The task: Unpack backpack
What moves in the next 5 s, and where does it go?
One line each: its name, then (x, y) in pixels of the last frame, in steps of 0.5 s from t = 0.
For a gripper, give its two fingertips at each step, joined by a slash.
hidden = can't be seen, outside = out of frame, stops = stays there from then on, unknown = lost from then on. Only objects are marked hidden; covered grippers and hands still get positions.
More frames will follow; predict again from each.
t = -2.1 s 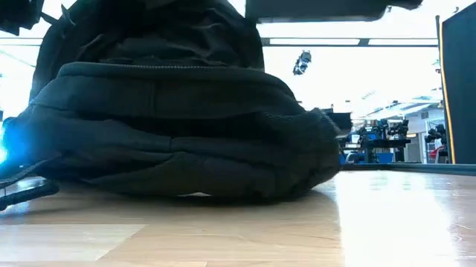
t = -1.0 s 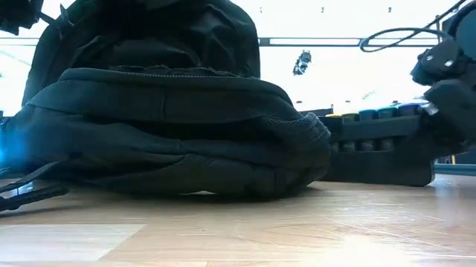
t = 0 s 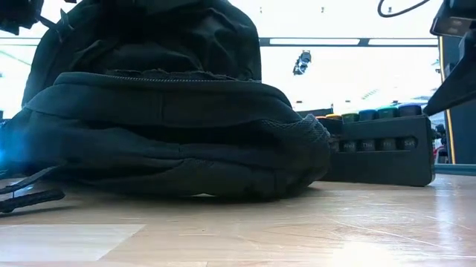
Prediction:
black backpack: (158, 104) (158, 104) (158, 104) (155, 106) (141, 104) (127, 103) (131, 105) (144, 107) (154, 113) (158, 126) (156, 132)
robot's left gripper: outside (206, 3)/outside (205, 5)/outside (204, 7)/outside outside outside outside outside outside outside outside
robot's right gripper: (432, 104)/(427, 111) outside (362, 40)/(329, 41) (322, 146)/(308, 132) (300, 121)/(299, 121) (277, 13)/(277, 13) outside outside outside outside outside

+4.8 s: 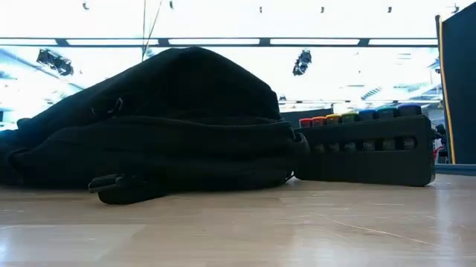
black pill organizer lid: hidden hidden hidden hidden hidden hidden hidden hidden hidden (135, 1) (220, 5)
robot's left gripper: outside outside outside outside outside outside outside outside outside outside (259, 11)/(251, 6)
robot's right gripper: outside outside outside outside outside outside outside outside (357, 2)/(335, 17) (411, 25)/(384, 38) outside

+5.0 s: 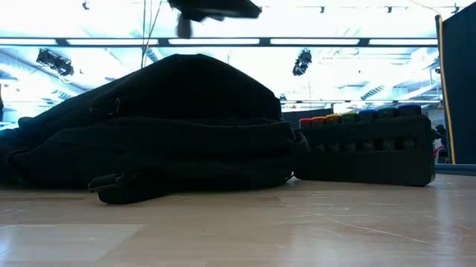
black pill organizer lid: (220, 5) (266, 7) (311, 32) (306, 41) (302, 45) (311, 48) (331, 48) (357, 55) (370, 66) (357, 82) (352, 88)
robot's left gripper: (259, 11)/(251, 6) (285, 31)/(278, 30) (298, 67)/(291, 66) (286, 74)/(279, 72) (284, 75)/(278, 73) (275, 80)/(267, 78) (267, 71)/(259, 69) (256, 60)/(247, 58) (248, 66)/(240, 63) (248, 66)/(243, 63) (237, 90)/(231, 88)
robot's right gripper: outside outside outside (308, 47)/(320, 53) (305, 53)/(309, 57) (320, 60)/(325, 65) (339, 53)/(344, 60) (377, 60)/(383, 66) (390, 82)/(396, 86) (363, 89)/(370, 93) (362, 96)/(370, 100)

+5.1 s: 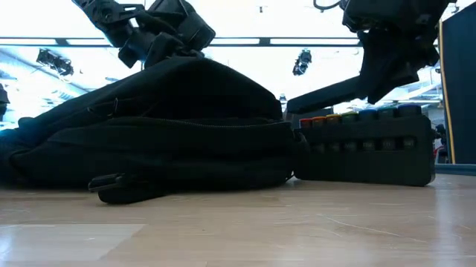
black pill organizer lid: (352, 89) (358, 96) (360, 94) (360, 94) (360, 95) (360, 97) (361, 99) (363, 101) (365, 102) (363, 107) (364, 109)
robot's left gripper: (237, 91)/(232, 88) (240, 86)/(234, 84) (240, 86)/(235, 83) (243, 81)/(238, 78) (243, 81)/(238, 78) (244, 85)/(239, 82) stops
robot's right gripper: (361, 97)/(369, 100) (367, 104)/(375, 107) (372, 103)/(381, 106) (373, 103)/(381, 107) (370, 104)/(378, 108) (368, 106)/(375, 108) (374, 108)/(381, 110) (377, 109)/(385, 112) (379, 111)/(388, 114) (379, 113)/(387, 115) (388, 114)/(395, 117)

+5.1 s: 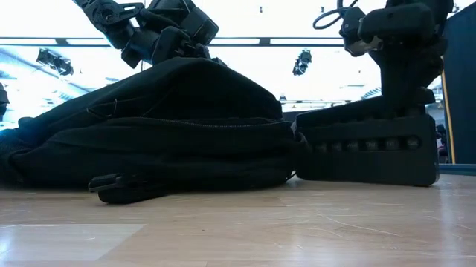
weekly pill organizer: (367, 147) (367, 147) (367, 147) (367, 147) (367, 147) (367, 147) (364, 147) (360, 146) (355, 146) (351, 147) (352, 148)
black pill organizer lid: (364, 109) (364, 113) (364, 114) (364, 114) (364, 114) (364, 114) (362, 115) (358, 115) (354, 116) (350, 116) (350, 119)
robot's left gripper: (244, 84)/(239, 82) (244, 85)/(239, 82) (244, 84)/(240, 82) (227, 85)/(223, 82) (209, 37)/(200, 30) (193, 5)/outside (193, 9)/outside (195, 14)/(186, 5) stops
robot's right gripper: (390, 115)/(397, 118) (393, 116)/(401, 118) (376, 73)/(383, 82) (370, 26)/(374, 33) (399, 34)/(400, 44) (398, 32)/(400, 44) (418, 95)/(419, 108) (417, 107)/(417, 118) (418, 126)/(420, 133) (376, 145)/(387, 145) (373, 161)/(381, 159)

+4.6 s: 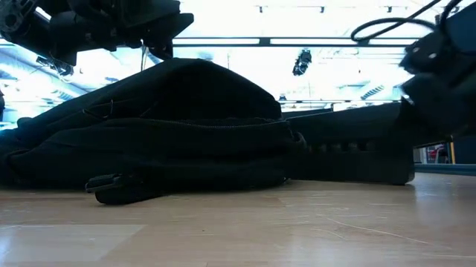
weekly pill organizer: (350, 147) (352, 148) (370, 151) (378, 152) (382, 151) stops
black pill organizer lid: (349, 116) (351, 120) (368, 129) (377, 131) (382, 130) stops
robot's left gripper: (195, 15)/(187, 6) (195, 15)/(187, 6) (195, 17)/(188, 8) (195, 21)/(187, 12) (195, 21)/(188, 12) (196, 21)/(188, 12) (196, 22)/(188, 13) (196, 22)/(188, 14) (196, 23)/(188, 15) (196, 27)/(189, 19) (196, 43)/(189, 36)
robot's right gripper: (371, 150)/(384, 149) (373, 160)/(381, 159) (381, 158)/(394, 155) (389, 162)/(402, 158) (387, 162)/(401, 161) (390, 162)/(405, 163) (396, 173)/(415, 173) (405, 178)/(425, 178) (437, 180)/(456, 183) (411, 25)/(407, 45) (239, 74)/(244, 74)

